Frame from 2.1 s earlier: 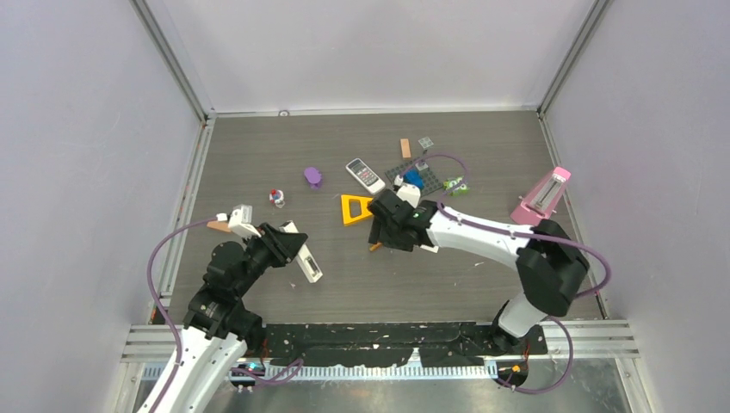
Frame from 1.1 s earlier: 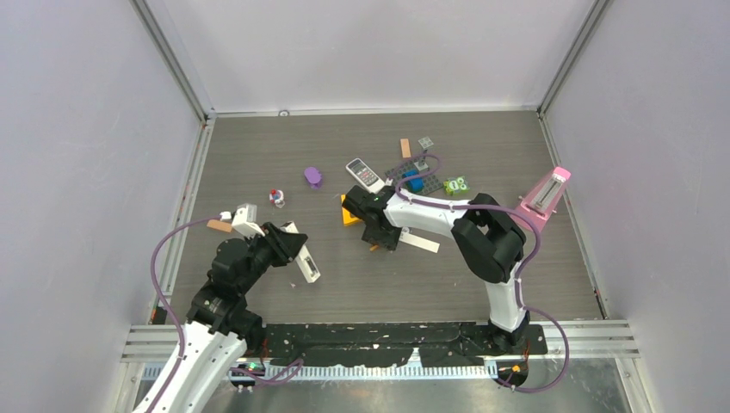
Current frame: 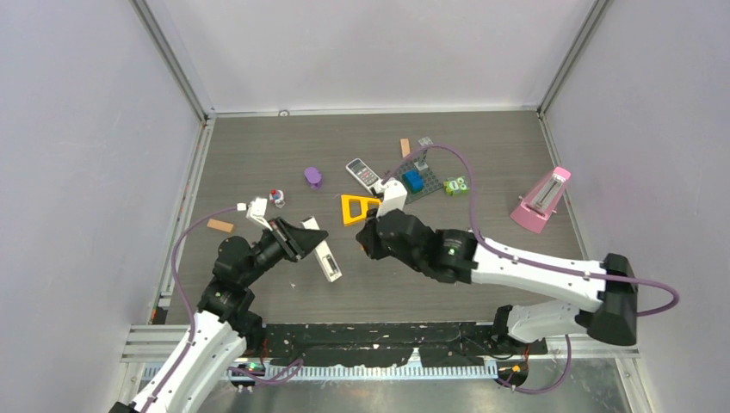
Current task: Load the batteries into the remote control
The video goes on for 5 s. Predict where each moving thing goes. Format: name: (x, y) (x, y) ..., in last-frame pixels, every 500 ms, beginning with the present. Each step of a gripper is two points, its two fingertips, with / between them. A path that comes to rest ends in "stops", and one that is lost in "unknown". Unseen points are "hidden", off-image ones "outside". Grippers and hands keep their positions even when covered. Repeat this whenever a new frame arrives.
orange battery: (363, 246) (340, 262) hidden hidden hidden hidden hidden hidden (336, 265) stops
robot's right gripper: (360, 235)/(363, 234) (333, 250)/(336, 247) (328, 254)/(331, 251) (329, 256)/(332, 253) (327, 258)/(335, 251) (326, 245)/(352, 231) (324, 259)/(349, 256) (321, 261)/(345, 263) (322, 254)/(342, 260) (323, 251)/(337, 260) (324, 255)/(333, 261)

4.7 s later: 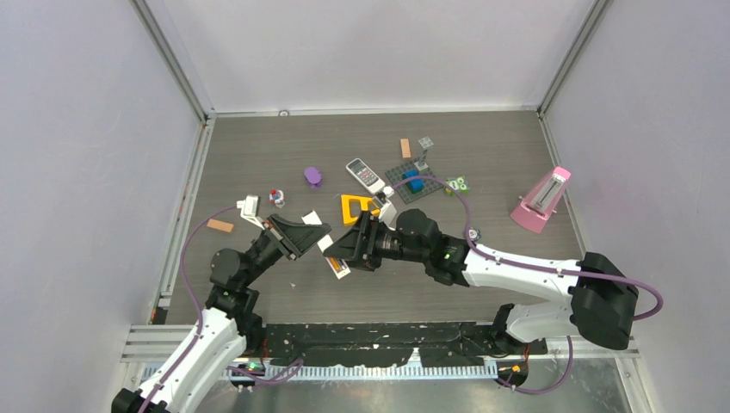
robot's left gripper: (328, 224)/(328, 224) (328, 225)/(328, 224) (329, 229)/(328, 225) (329, 228)/(327, 223) (327, 229)/(327, 226) (327, 229)/(327, 226) (328, 230)/(328, 227) (326, 233)/(327, 229) (325, 236)/(326, 232) (320, 239)/(327, 227) (268, 242)/(292, 224)
robot's right gripper: (325, 253)/(335, 260) (325, 255)/(333, 261) (329, 255)/(337, 257) (327, 254)/(342, 257) (332, 248)/(345, 250) (332, 261)/(342, 260) (330, 263)/(347, 261) (320, 264)/(343, 250) (322, 272)/(343, 254) (332, 262)/(342, 253) (358, 274)/(364, 264)

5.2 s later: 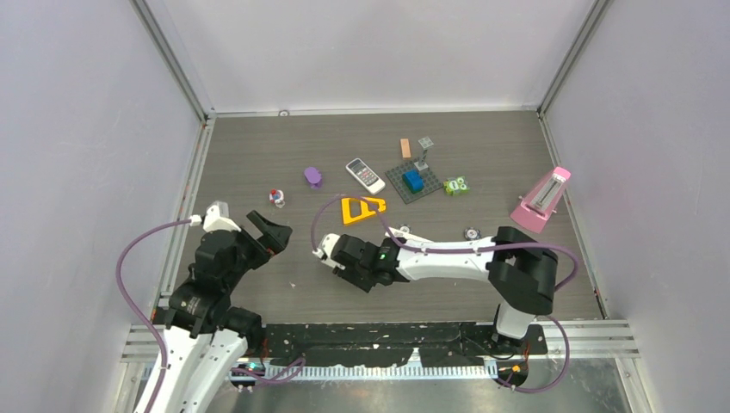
robot's left gripper: (264, 244)/(289, 227) (260, 248)/(287, 231) (263, 247)/(290, 231) (274, 244)/(300, 232) (294, 245)/(318, 236) (297, 244)/(320, 236) (311, 251)/(331, 241) (319, 245)/(337, 236) (315, 242)/(334, 234) stops
robot's right gripper: (360, 281)/(365, 270) (365, 286)/(369, 270) (365, 279)/(374, 254) (390, 245)/(405, 224) (406, 246)/(418, 228) (407, 243)/(412, 236) (403, 239)/(407, 233) (395, 240)/(407, 225) (381, 236)/(392, 220) stops

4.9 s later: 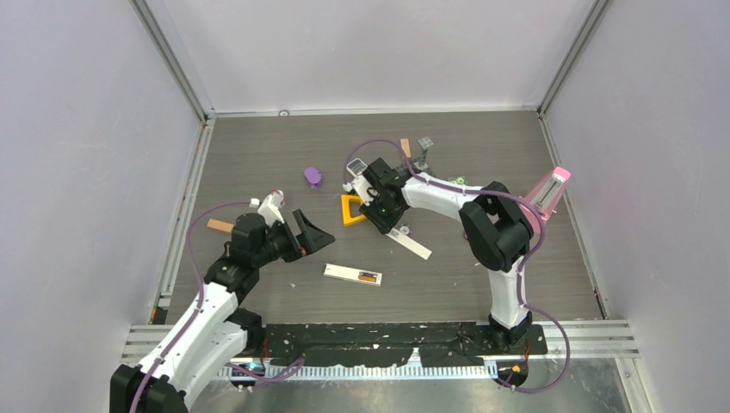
white battery cover: (407, 243) (407, 245) (393, 247) (368, 248) (352, 250) (351, 253) (339, 240) (325, 222) (321, 217) (321, 213) (334, 211)
robot's left gripper: (313, 245)/(333, 237) (314, 246)/(334, 237) (322, 243)/(338, 236) (341, 245)/(356, 245) (346, 240)/(357, 238) (349, 235)/(350, 234) (345, 229)/(346, 229) (326, 207)/(326, 206) (320, 202)/(320, 201) (321, 198)/(321, 197) (324, 215)/(318, 212)
robot's right gripper: (384, 232)/(389, 224) (384, 232)/(389, 225) (368, 234)/(374, 226) (347, 223)/(354, 217) (333, 220)/(342, 215) (332, 222)/(343, 216) (343, 218)/(369, 209) (348, 232)/(363, 231) (340, 222)/(349, 222) (339, 226)/(342, 227) (350, 225)/(351, 226)

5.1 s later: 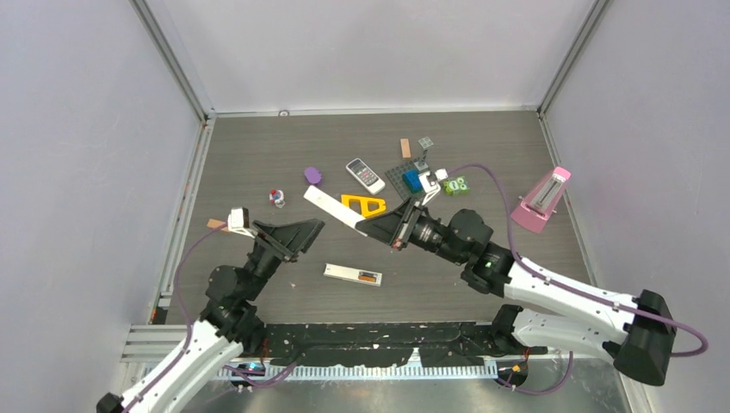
white battery cover: (336, 211) (357, 257) (359, 279) (355, 273) (352, 270) (352, 273) (354, 275) (355, 275) (356, 276) stops
robot's left gripper: (322, 220)/(317, 217) (294, 244)/(310, 238) (306, 260)/(326, 254) (312, 264)/(329, 257) (313, 271)/(330, 263) (314, 273)/(331, 265) (317, 270)/(332, 264) (323, 269)/(336, 266) (325, 269)/(339, 267) (330, 269)/(342, 268) (335, 270)/(342, 269)
robot's right gripper: (357, 224)/(358, 224) (377, 262)/(378, 262) (375, 279)/(377, 279) (368, 270)/(369, 271) (368, 271)/(369, 271) (370, 275)/(371, 276) (372, 277)/(374, 278) (375, 277)/(376, 278) (377, 279)/(378, 279) stops

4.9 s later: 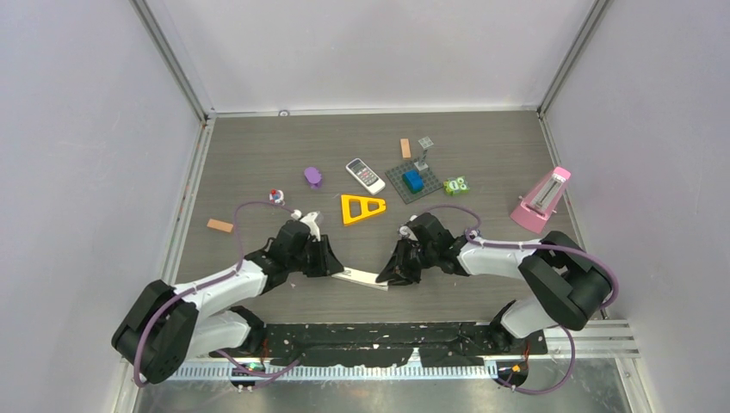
robot's right gripper: (378, 280)/(382, 283) (386, 282)/(393, 287) (393, 287)/(402, 292) (391, 287)/(398, 291) (382, 286)/(397, 291) (372, 284)/(394, 292) (381, 287)/(394, 291) (379, 281)/(396, 284) (380, 277)/(399, 281) (390, 269)/(410, 275) (387, 274)/(408, 279)

